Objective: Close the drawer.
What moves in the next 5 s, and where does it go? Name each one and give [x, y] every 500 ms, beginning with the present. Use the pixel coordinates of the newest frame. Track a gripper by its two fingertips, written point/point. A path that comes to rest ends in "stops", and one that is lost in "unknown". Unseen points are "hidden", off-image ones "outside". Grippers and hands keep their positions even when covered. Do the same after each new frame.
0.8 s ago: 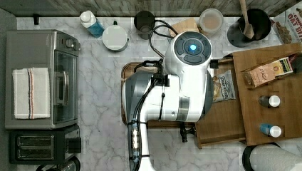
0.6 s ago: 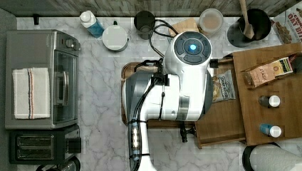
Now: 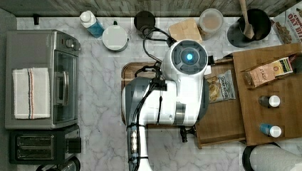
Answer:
wooden drawer with black handle: [219, 102] [219, 102] [219, 102] [219, 102] [219, 102] [226, 100] [242, 98] [253, 96] [257, 95] [262, 94] [264, 94]
gripper: [171, 78]/[167, 75] [163, 85]/[159, 85] [160, 97]/[155, 97] [165, 102]/[161, 102] [172, 104]/[169, 105] [182, 103]/[179, 105] [197, 101]/[194, 102] [221, 96]/[218, 98] [223, 97]/[220, 98] stops

